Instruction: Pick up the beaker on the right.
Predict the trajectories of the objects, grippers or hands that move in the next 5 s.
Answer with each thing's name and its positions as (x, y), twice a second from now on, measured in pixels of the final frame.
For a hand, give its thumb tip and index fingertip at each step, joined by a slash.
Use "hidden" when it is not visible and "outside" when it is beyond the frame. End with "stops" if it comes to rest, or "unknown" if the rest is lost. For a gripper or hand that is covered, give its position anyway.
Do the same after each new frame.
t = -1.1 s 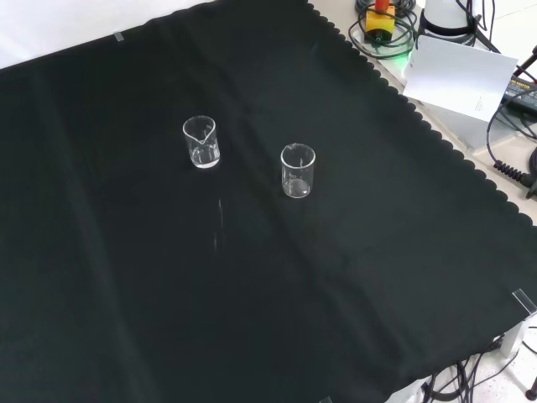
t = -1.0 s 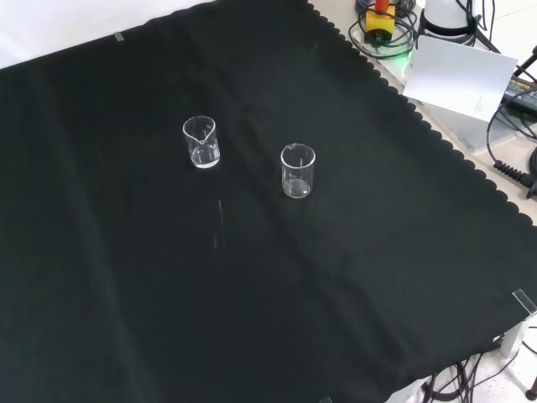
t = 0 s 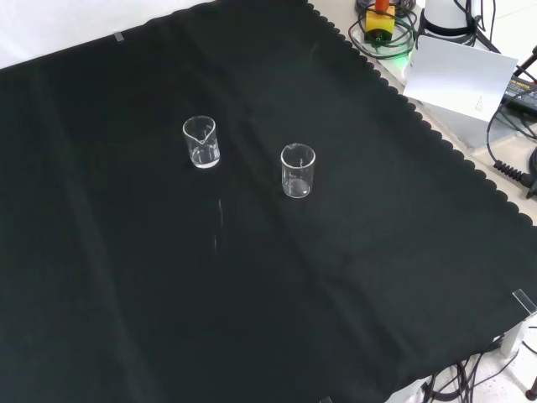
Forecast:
white and black robot hand: outside outside outside (239, 32)/(177, 21) (222, 50)/(159, 39) (218, 76)/(153, 68) (227, 91)/(160, 87) (235, 107)/(167, 107) (239, 119)/(171, 121) (237, 124)/(169, 127) (234, 128)/(168, 133)

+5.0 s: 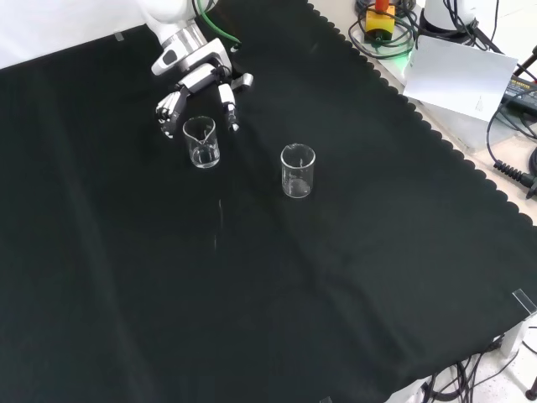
glass beaker with liquid: (201, 142) (201, 142) (202, 142) (202, 142) (202, 142) (203, 142) (203, 142) (202, 141) (201, 141) (203, 137) (201, 125)
white and black robot hand: (234, 128)/(168, 133) (235, 132)/(171, 138) (231, 135)/(171, 139) (229, 139)/(173, 144) (226, 143)/(174, 147) (225, 144)/(176, 148) (225, 145)/(179, 149) (225, 145)/(179, 149) (224, 144)/(180, 149) (223, 141)/(181, 145) (222, 130)/(179, 132)

